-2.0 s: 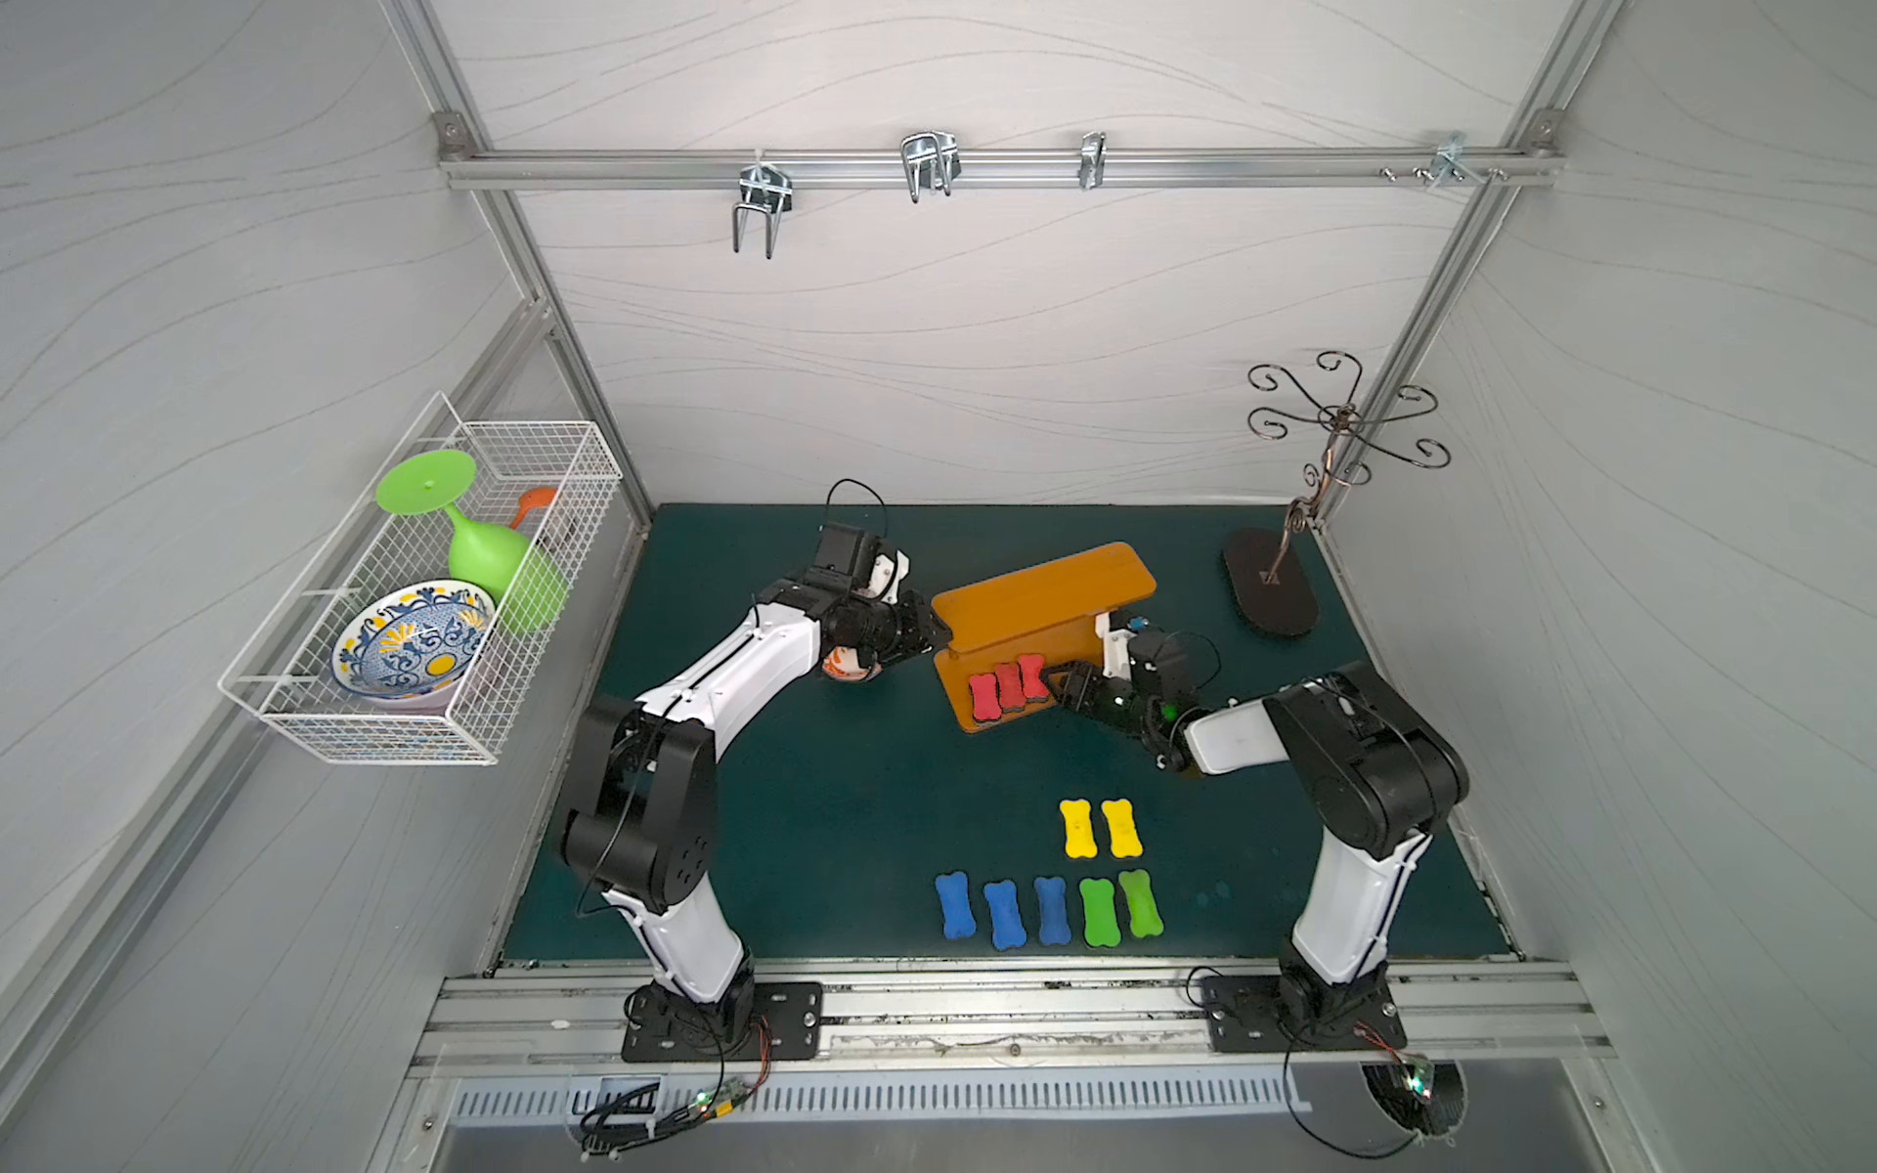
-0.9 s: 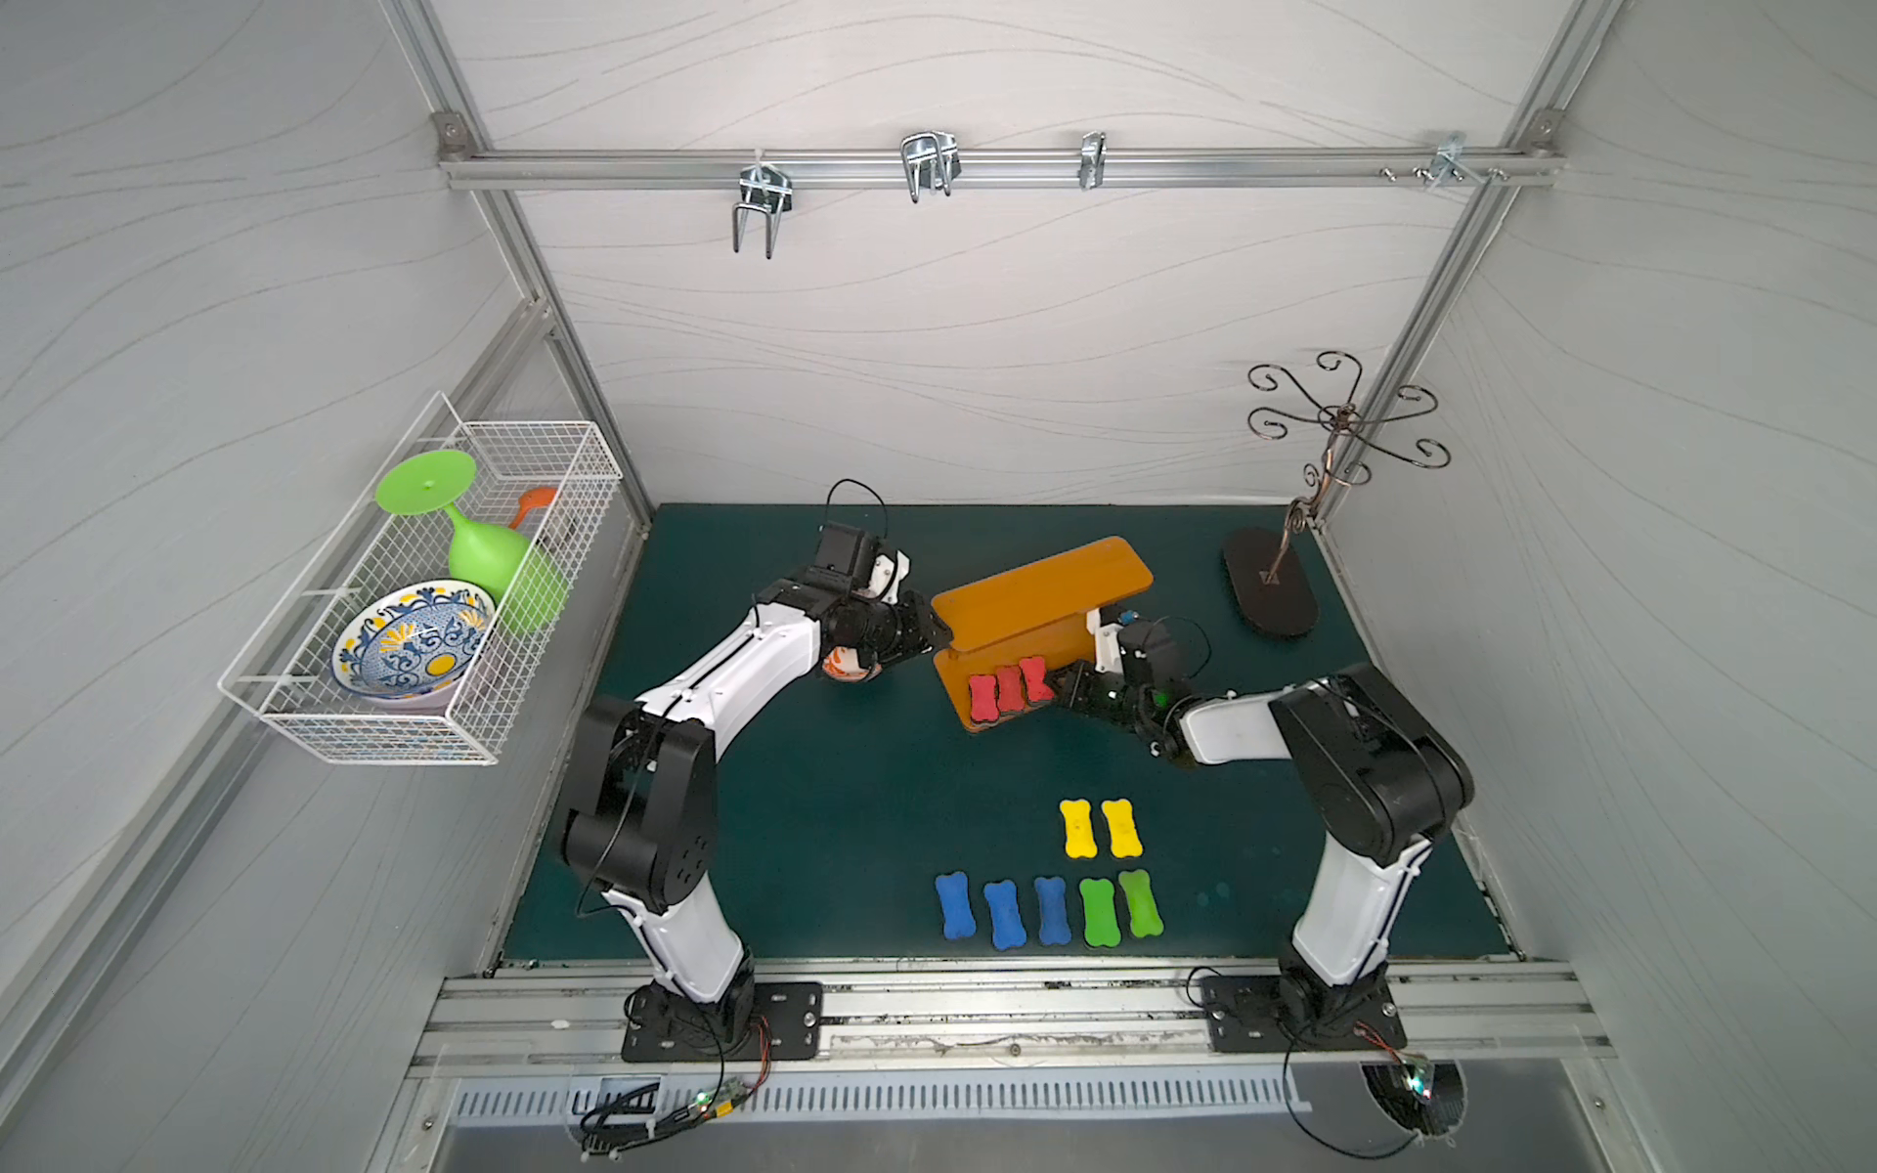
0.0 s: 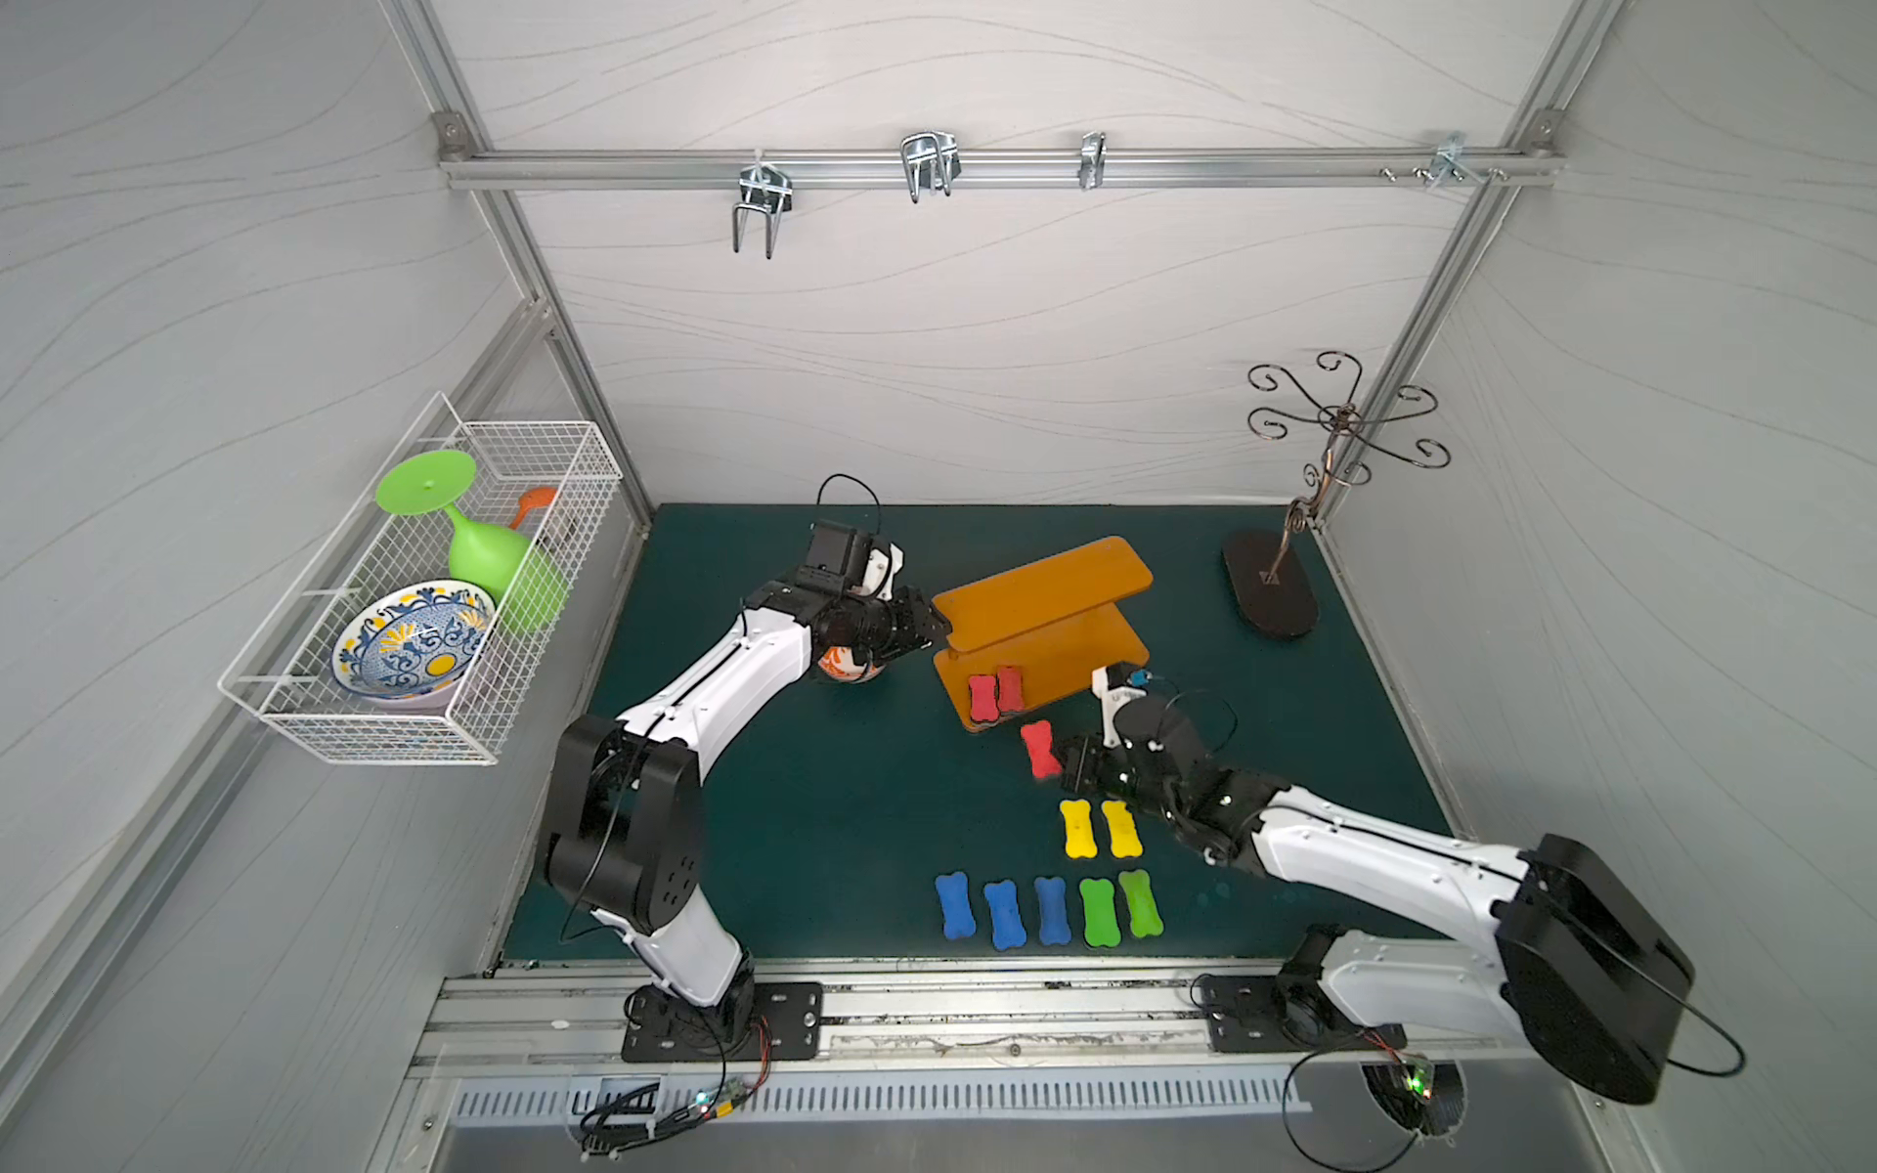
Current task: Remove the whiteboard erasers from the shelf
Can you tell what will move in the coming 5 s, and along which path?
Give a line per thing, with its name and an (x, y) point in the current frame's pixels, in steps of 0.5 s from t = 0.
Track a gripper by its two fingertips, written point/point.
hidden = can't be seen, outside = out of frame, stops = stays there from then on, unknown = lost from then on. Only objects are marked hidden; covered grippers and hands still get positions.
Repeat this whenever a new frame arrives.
red bone-shaped eraser: (1041, 751) (1035, 827) (1033, 828) (1036, 830) (1038, 830) (1038, 830) (1038, 830) (1038, 830) (1038, 830) hidden hidden
red bone-shaped eraser: (1009, 689) (1009, 689) (1009, 689) (1009, 689) (1009, 689) (1009, 686) (1006, 683) (1015, 682) (1012, 738) (994, 825) (994, 826)
right gripper: (1056, 762)/(1059, 745) (1047, 839)/(1050, 821) (1047, 840)/(1048, 821) (1042, 802)/(1044, 783) (1029, 704)/(1029, 686) (1018, 695)/(1018, 677) (1015, 695)/(1015, 677) (1025, 692)/(1025, 676) (1025, 750)/(1025, 732) (1009, 836)/(1009, 819) (1009, 838)/(1009, 820)

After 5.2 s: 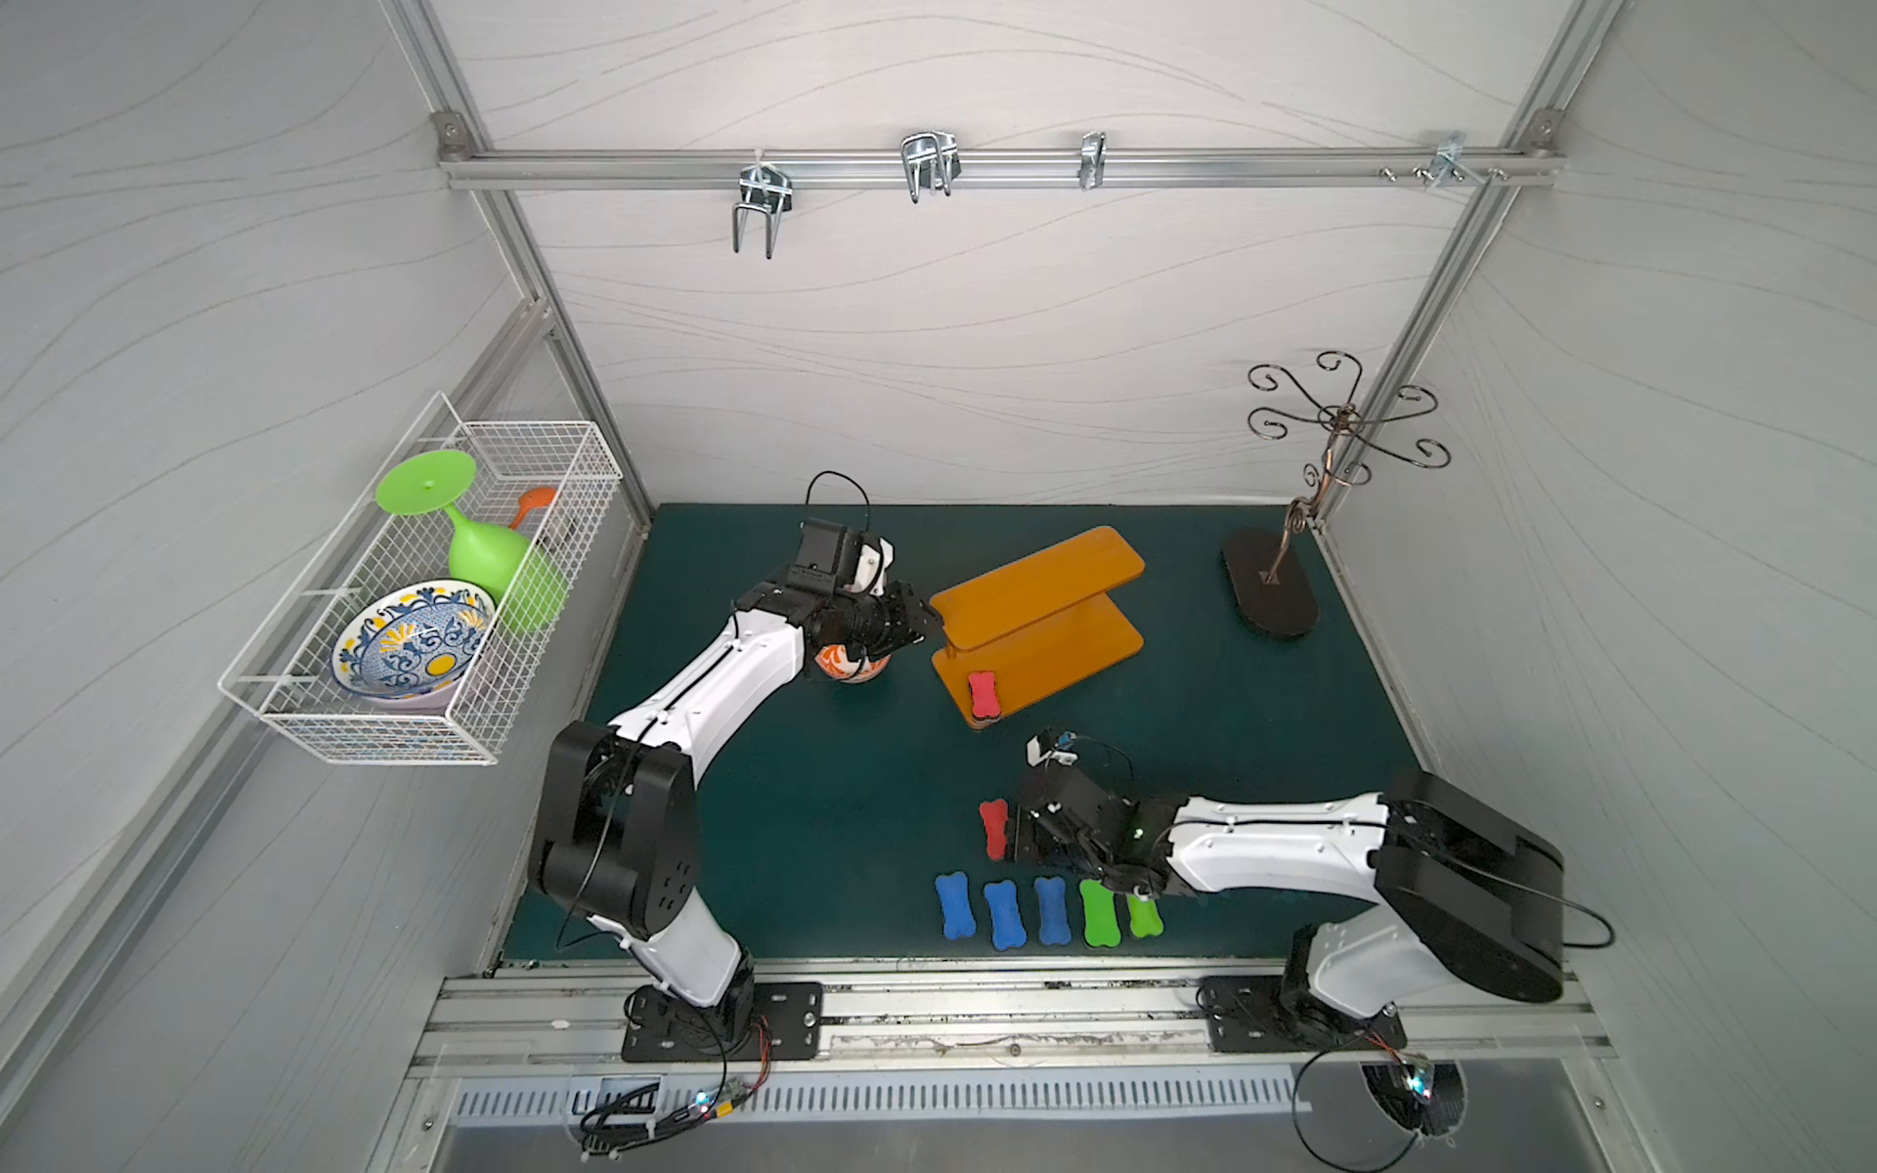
red bone-shaped eraser: (982, 695) (982, 695) (982, 695) (982, 695) (981, 694) (976, 696) (966, 735) (955, 806) (947, 819) stops
left gripper: (938, 633)/(944, 619) (945, 635)/(951, 620) (952, 636)/(958, 621) (956, 639)/(965, 625) (956, 639)/(965, 625) (956, 637)/(964, 622) (939, 648)/(944, 630) (905, 678)/(908, 654) (899, 679)/(902, 656) (889, 684)/(892, 660) (864, 705)/(867, 677)
right gripper: (1009, 839)/(1009, 821) (1013, 772)/(1013, 754) (1017, 705)/(1017, 688) (1003, 698)/(1003, 680) (992, 699)/(992, 682) (987, 706)/(987, 688) (982, 747)/(982, 728) (972, 818)/(972, 797) (963, 829)/(963, 811) (976, 827)/(976, 808) (1076, 768)/(1076, 743)

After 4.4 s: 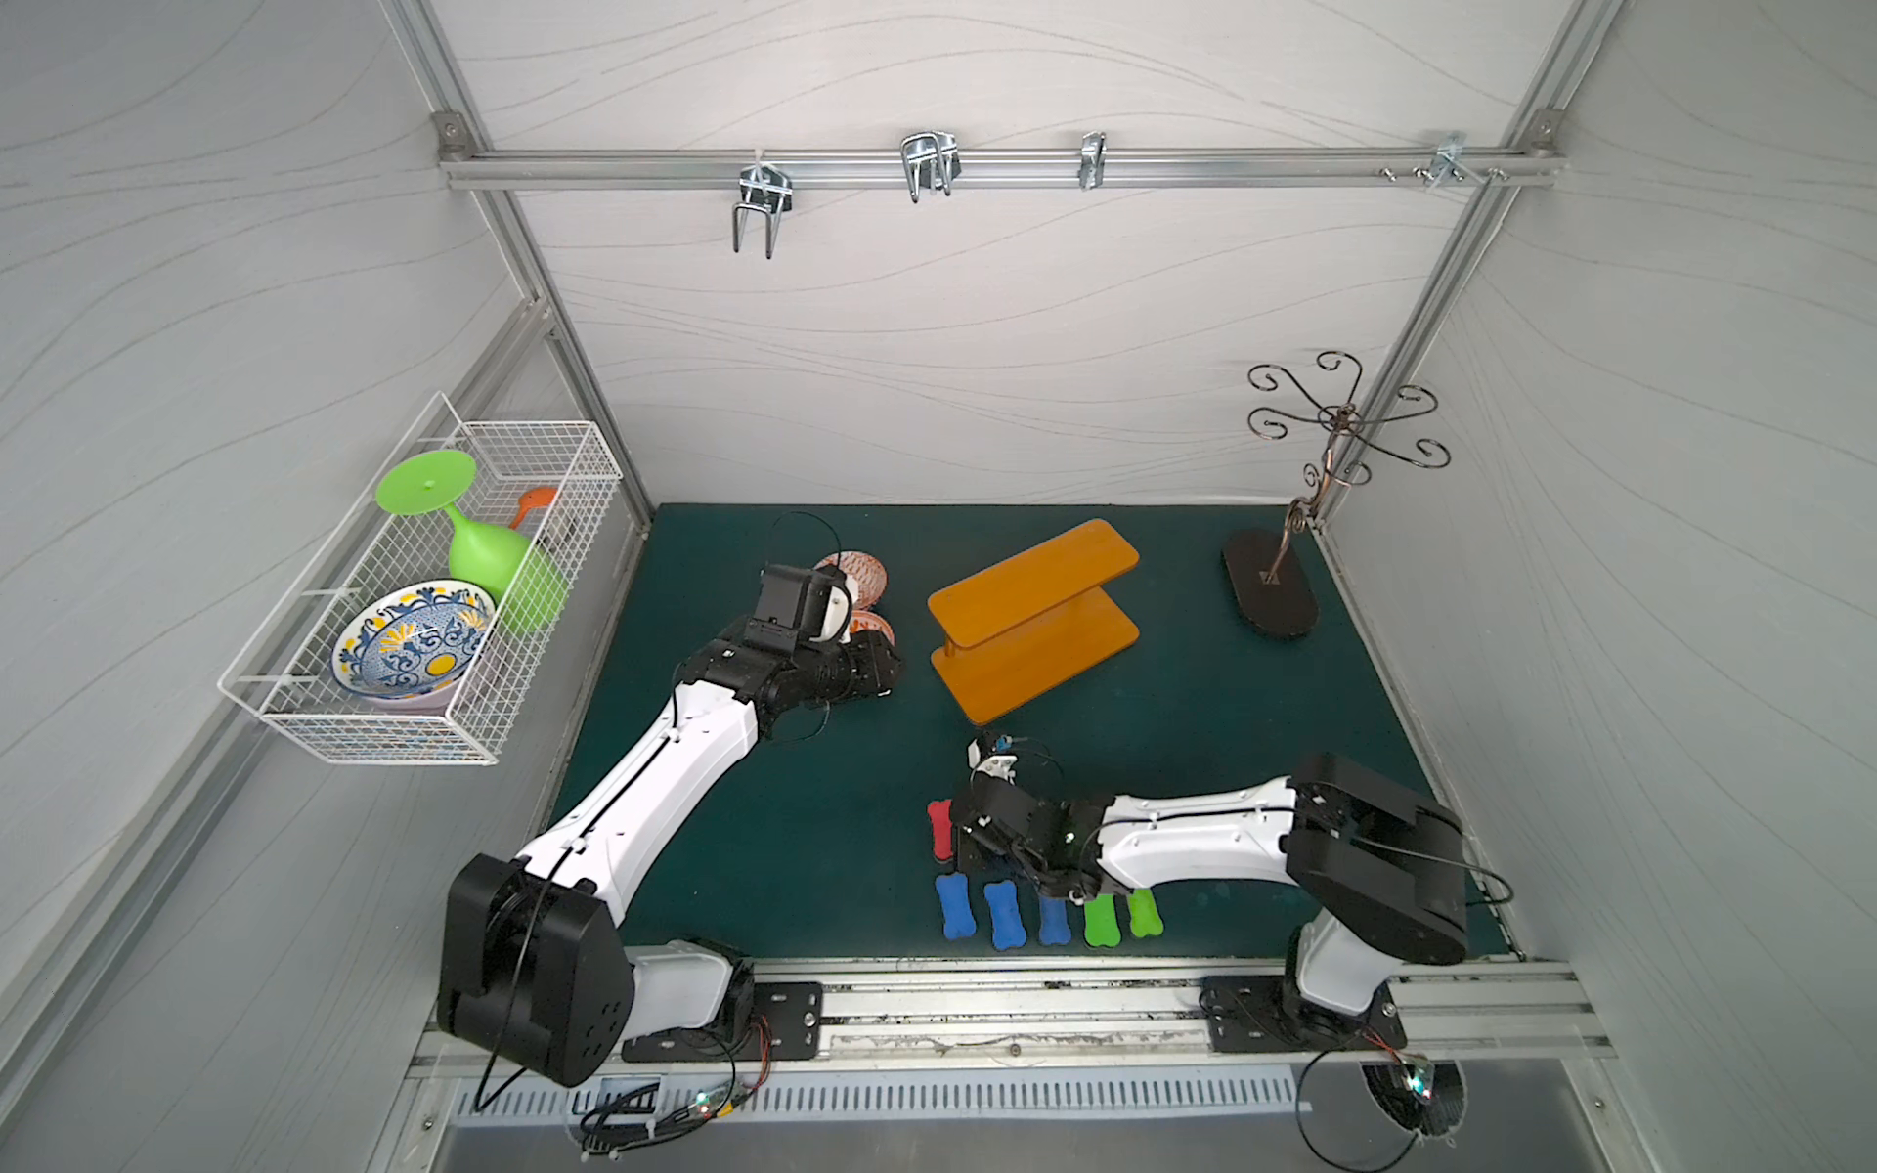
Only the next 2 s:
left gripper: (895, 680)/(897, 657) (869, 701)/(872, 674) (843, 722)/(846, 691) (822, 728)/(824, 696) (810, 720)/(810, 690)
right gripper: (956, 839)/(956, 821) (1056, 780)/(1056, 756) (1157, 721)/(1157, 692) (1184, 710)/(1184, 678) (1180, 704)/(1180, 672)

